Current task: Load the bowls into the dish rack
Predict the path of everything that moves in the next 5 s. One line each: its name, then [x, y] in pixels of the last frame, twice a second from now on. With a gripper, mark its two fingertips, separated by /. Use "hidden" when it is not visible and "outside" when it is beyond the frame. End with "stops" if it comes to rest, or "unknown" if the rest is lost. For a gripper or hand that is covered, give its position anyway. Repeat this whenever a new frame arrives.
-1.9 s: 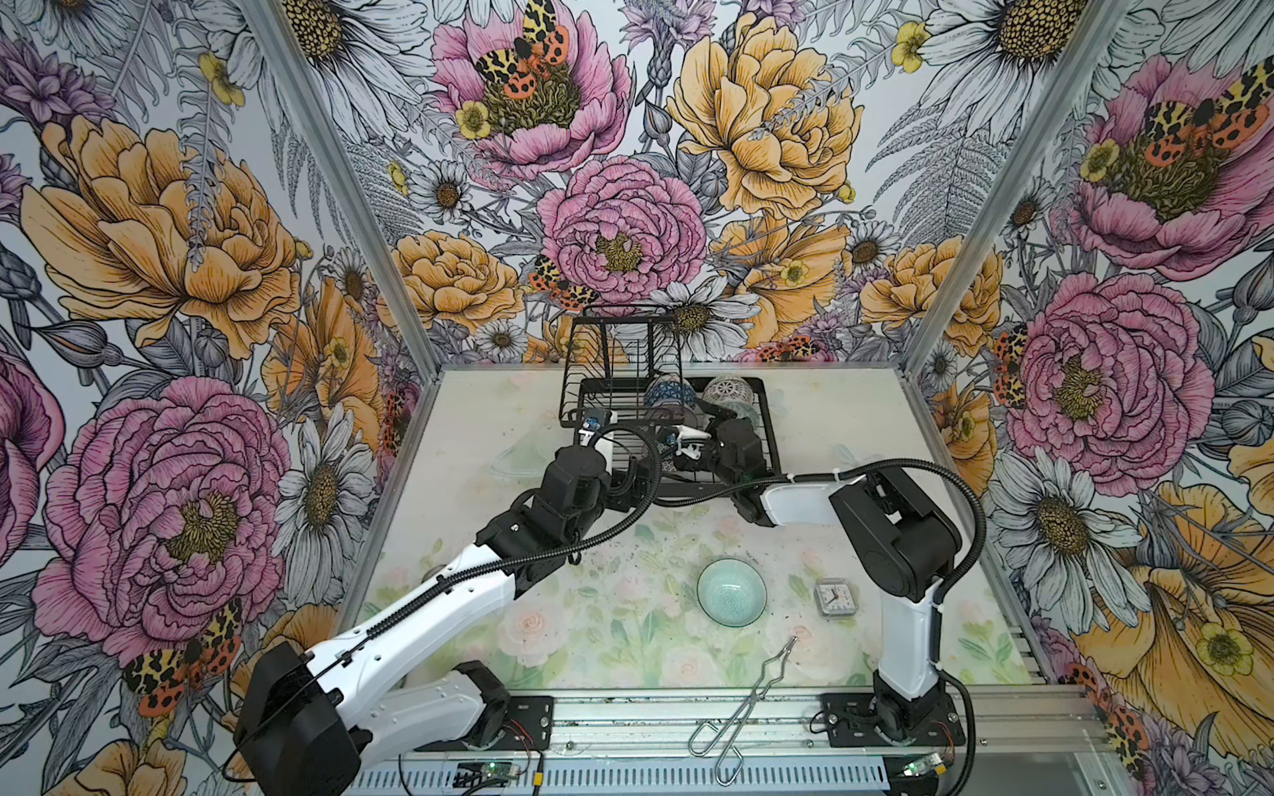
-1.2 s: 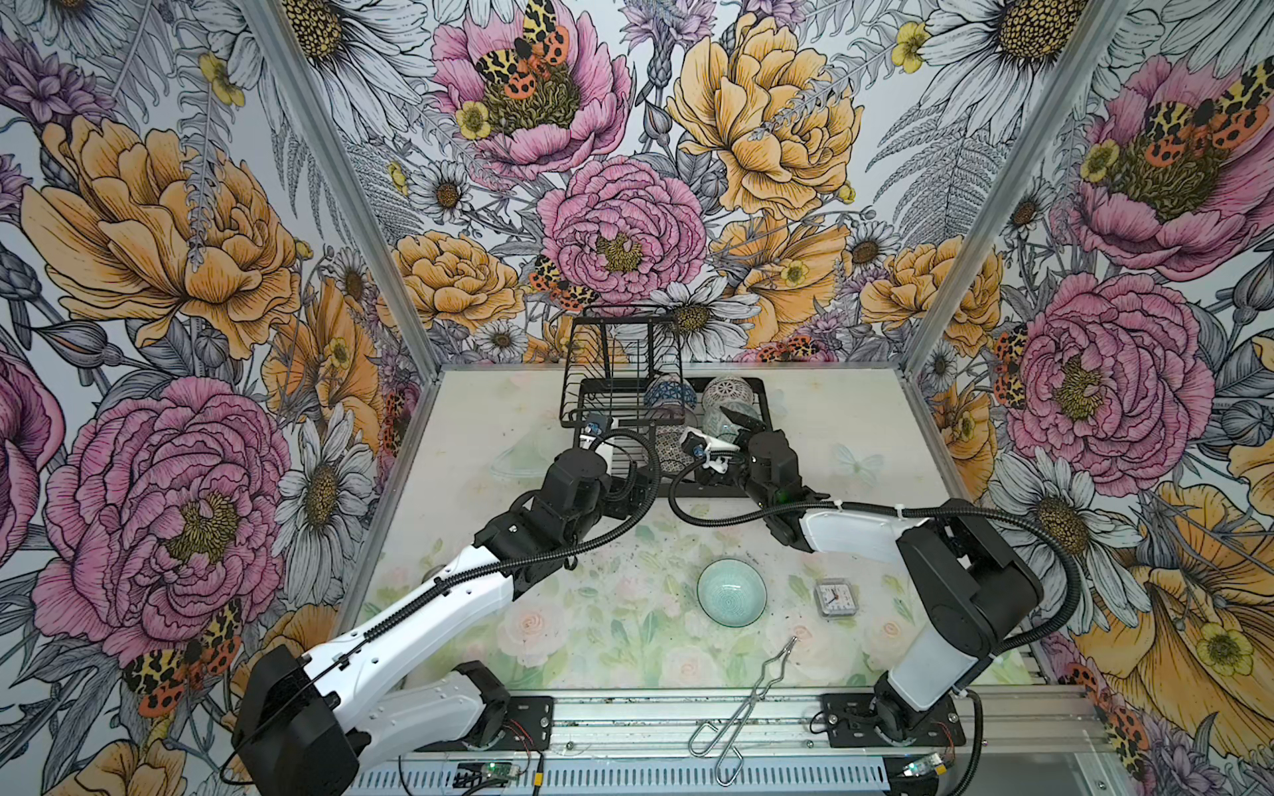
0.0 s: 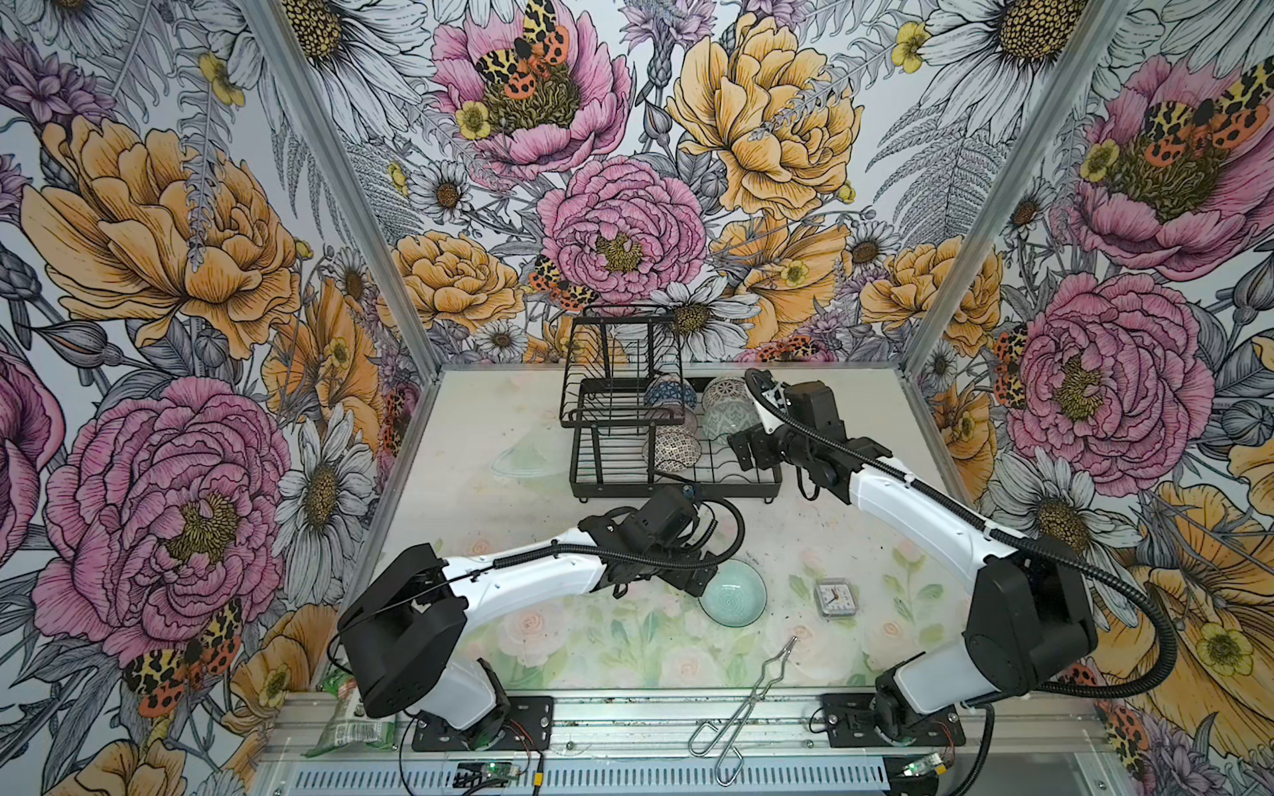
mint green bowl: [733, 591] [735, 595] [735, 595] [735, 595] [733, 601] [721, 497] [723, 468] [725, 438] stops
robot's left gripper: [670, 546]/[714, 572] [692, 570]/[733, 595] [707, 579]/[727, 590] [706, 585]/[715, 590] [709, 583]/[712, 585] [690, 481]/[694, 482] [692, 435]/[697, 436] [699, 423]/[704, 424] [701, 424]/[705, 425] [700, 423]/[713, 426] [674, 417]/[728, 439]
robot's right gripper: [730, 440]/[774, 419] [729, 443]/[773, 422] [729, 443]/[773, 423] [729, 443]/[774, 423] [732, 445]/[776, 424] [747, 432]/[794, 412] [737, 440]/[777, 421] [724, 444]/[746, 436] [733, 431]/[743, 428] [736, 429]/[744, 427] [751, 428]/[758, 425]

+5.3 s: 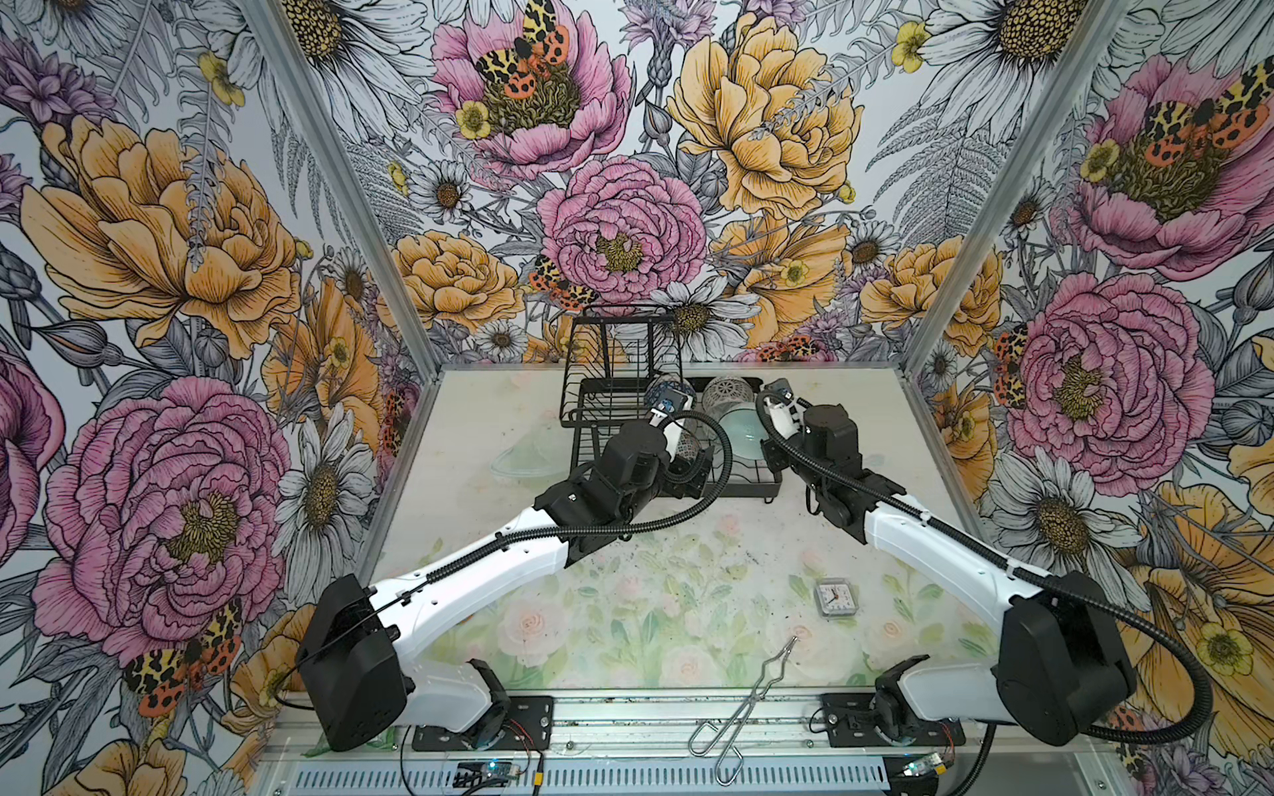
robot's left gripper: [659, 426]/[712, 450] [648, 442]/[699, 467] [641, 447]/[693, 472] [641, 448]/[692, 473] [639, 449]/[690, 473] [636, 450]/[687, 474] [634, 453]/[686, 476] [634, 452]/[685, 476] [611, 440]/[664, 460] [514, 448]/[571, 450] [467, 480]/[519, 469]
robot's right gripper: [764, 419]/[771, 416] [748, 426]/[753, 421] [743, 423]/[747, 418] [740, 427]/[743, 421] [739, 428]/[741, 422] [739, 429]/[742, 422] [738, 425]/[742, 416] [734, 431]/[743, 410] [736, 434]/[758, 396] [771, 420]/[822, 389] [826, 450]/[882, 451]

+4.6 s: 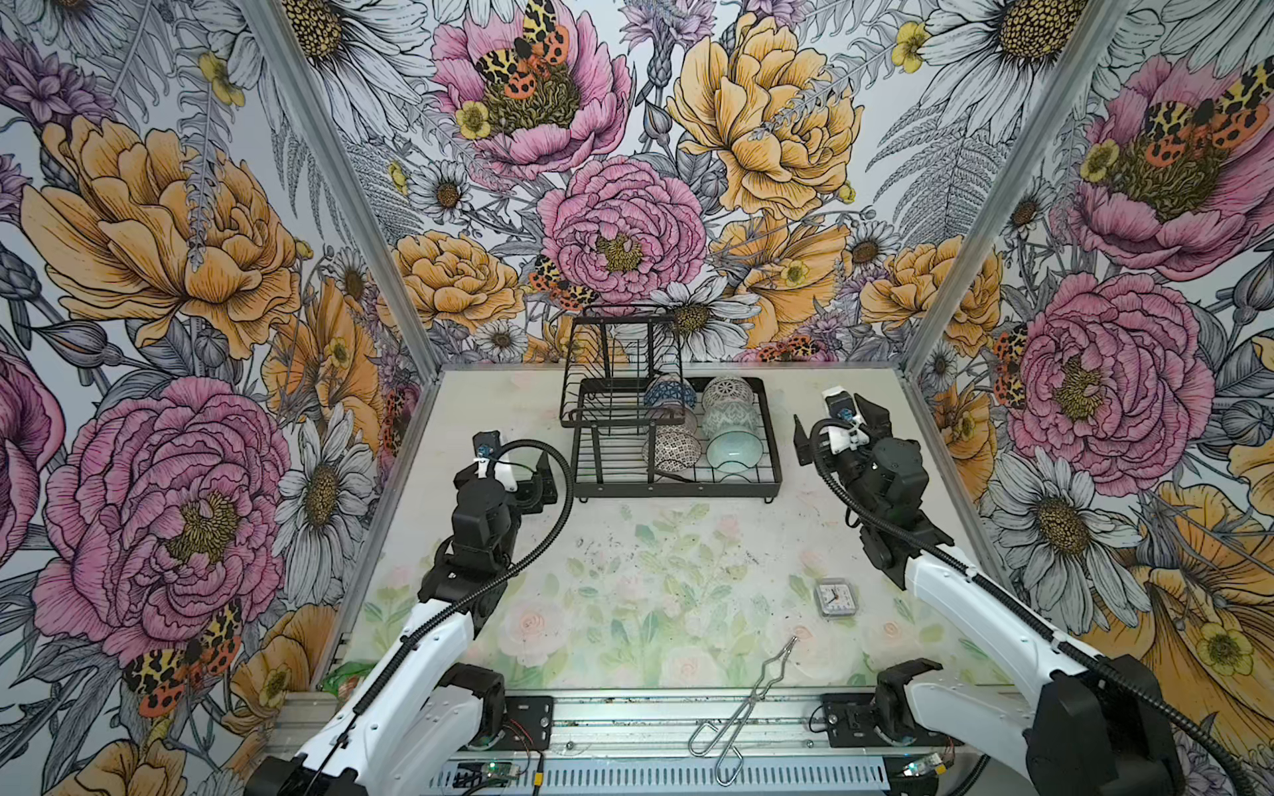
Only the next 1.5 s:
robot's left gripper: [489, 459]/[545, 454] [468, 483]/[519, 471] [475, 471]/[524, 463] [477, 465]/[526, 458]
robot's right gripper: [798, 417]/[855, 398] [825, 460]/[880, 462] [841, 464]/[894, 472] [843, 460]/[896, 470]

